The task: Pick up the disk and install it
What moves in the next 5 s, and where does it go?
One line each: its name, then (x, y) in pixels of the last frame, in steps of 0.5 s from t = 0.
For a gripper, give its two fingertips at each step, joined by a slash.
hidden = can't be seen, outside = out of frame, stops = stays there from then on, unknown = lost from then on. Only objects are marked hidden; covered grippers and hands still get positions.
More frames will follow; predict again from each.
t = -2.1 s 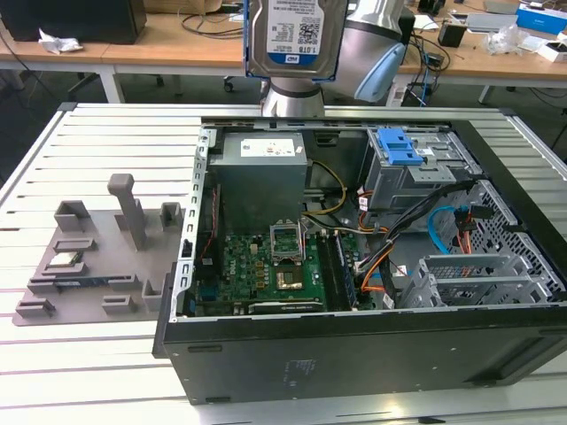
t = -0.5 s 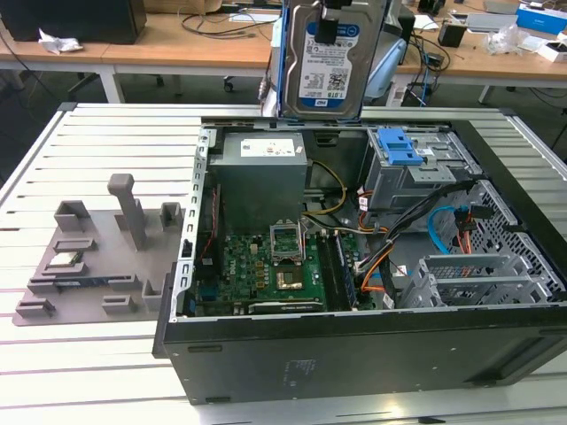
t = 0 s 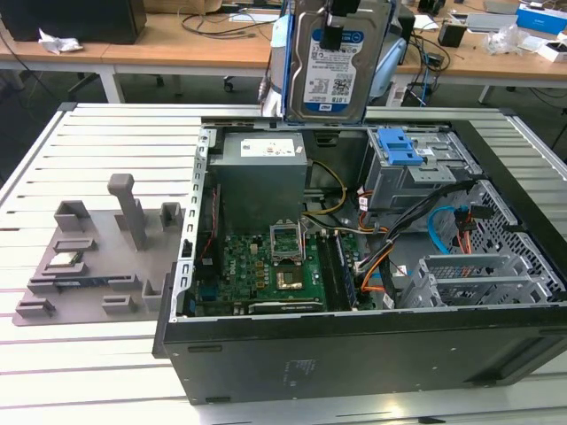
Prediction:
hard disk in blue caddy: (336, 61) (338, 67) (338, 69) (338, 68) (338, 69) (338, 69) (338, 70) (339, 71) (340, 73) (341, 76) (342, 80)
gripper: (316, 41)/(320, 49) (319, 52)/(323, 61) (319, 51)/(323, 61) (319, 50)/(323, 61) (320, 51)/(323, 62) (321, 52)/(323, 62) (321, 52)/(323, 62) (321, 53)/(323, 64) (322, 56)/(324, 67) (323, 59)/(325, 71) (324, 63)/(326, 75)

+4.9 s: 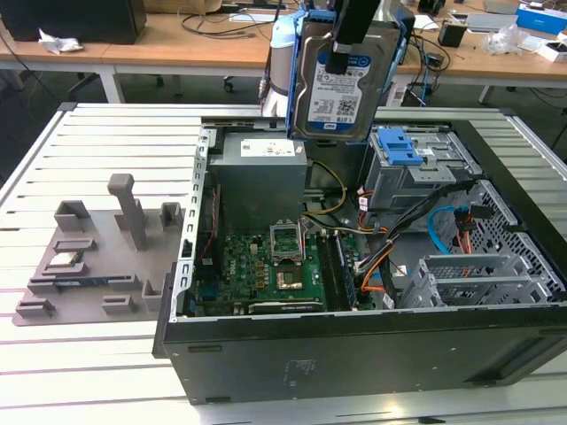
hard disk in blue caddy: (342, 79) (343, 83) (345, 86) (346, 89) (347, 91) (348, 94) (348, 97) (350, 102) (351, 106) (353, 111) (355, 116)
gripper: (324, 62)/(326, 73) (325, 66)/(327, 78) (326, 69)/(328, 82) (327, 72)/(329, 85) (328, 75)/(330, 88) (328, 77)/(331, 90) (329, 80)/(332, 94) (330, 85)/(333, 99) (331, 89)/(334, 104) (333, 94)/(336, 109) (334, 100)/(337, 115)

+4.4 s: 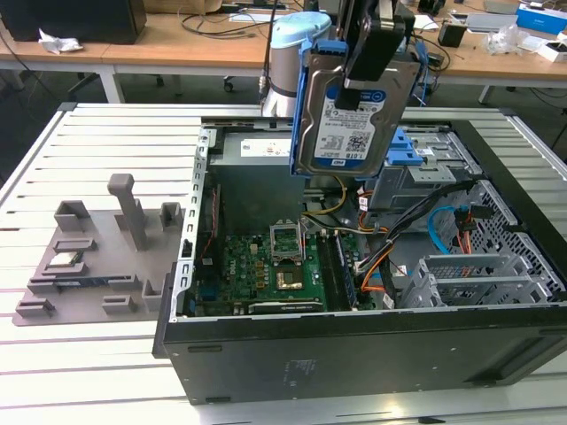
hard disk in blue caddy: (353, 110) (354, 115) (356, 121) (359, 127) (361, 136) (367, 150) (374, 166) (380, 178) (383, 185) (389, 186) (399, 186)
gripper: (332, 93)/(335, 108) (334, 99)/(337, 114) (336, 105)/(339, 121) (338, 111)/(341, 128) (341, 121)/(344, 139) (344, 132)/(348, 152) (349, 149)/(354, 169) (353, 163)/(359, 185) (355, 170)/(362, 192) (355, 170)/(362, 193) (368, 170)/(376, 193)

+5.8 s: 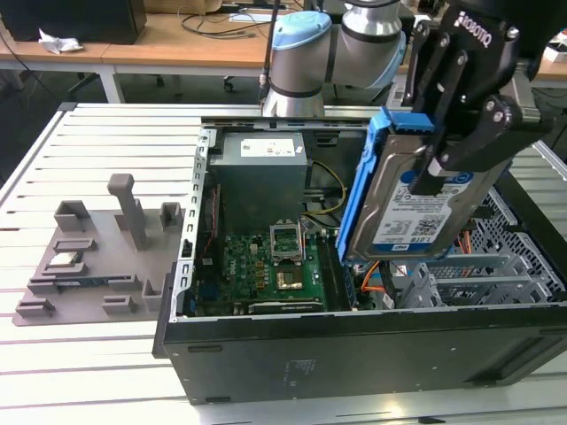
hard disk in blue caddy: (433, 185) (455, 184) (477, 184) (496, 184) (516, 183) (530, 183) (545, 183) (555, 183) (562, 183) stops
gripper: (403, 170)/(413, 193) (427, 170)/(438, 192) (452, 170)/(465, 192) (473, 170)/(487, 192) (486, 170)/(501, 192) (498, 170)/(514, 192) (512, 170)/(528, 191) (526, 170)/(543, 191) (536, 170)/(554, 191) (545, 170)/(564, 191) (548, 170)/(565, 191)

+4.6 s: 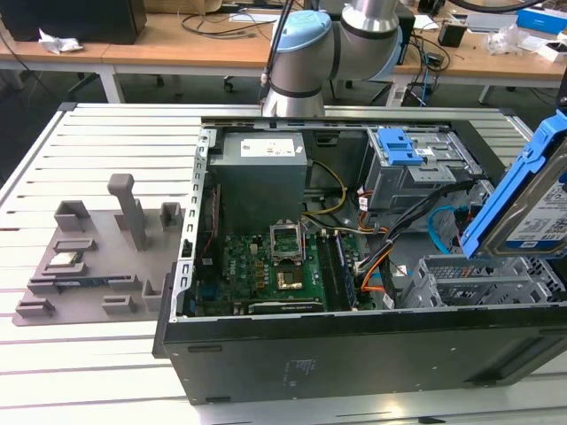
hard disk in blue caddy: (565, 183) (565, 183) (565, 184) (564, 186) (562, 189) (560, 191) (560, 192) (559, 192) (554, 195) (545, 200) (537, 204)
gripper: (547, 170)/(565, 191) (548, 170)/(565, 191) (539, 170)/(557, 192) (533, 171)/(551, 192) (532, 172)/(550, 194) (530, 176)/(547, 198) (529, 178)/(546, 199) (528, 178)/(546, 199) (528, 178)/(545, 199) (522, 183)/(539, 204) (513, 190)/(528, 211)

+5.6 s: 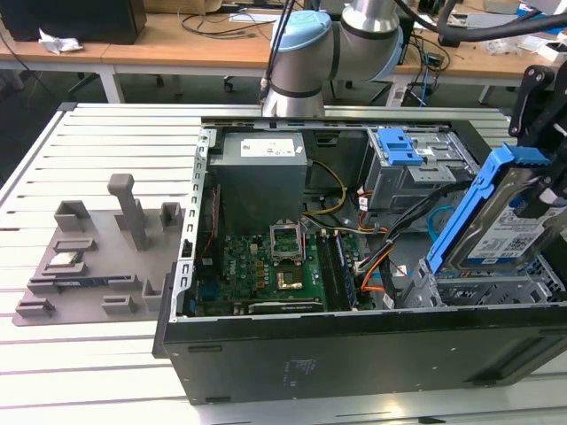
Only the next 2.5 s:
hard disk in blue caddy: (526, 210) (517, 219) (511, 225) (502, 236) (500, 240) (498, 243)
gripper: (499, 195)/(513, 216) (493, 204)/(506, 225) (488, 210)/(501, 231) (481, 221)/(493, 241) (477, 225)/(489, 246) (476, 222)/(491, 249)

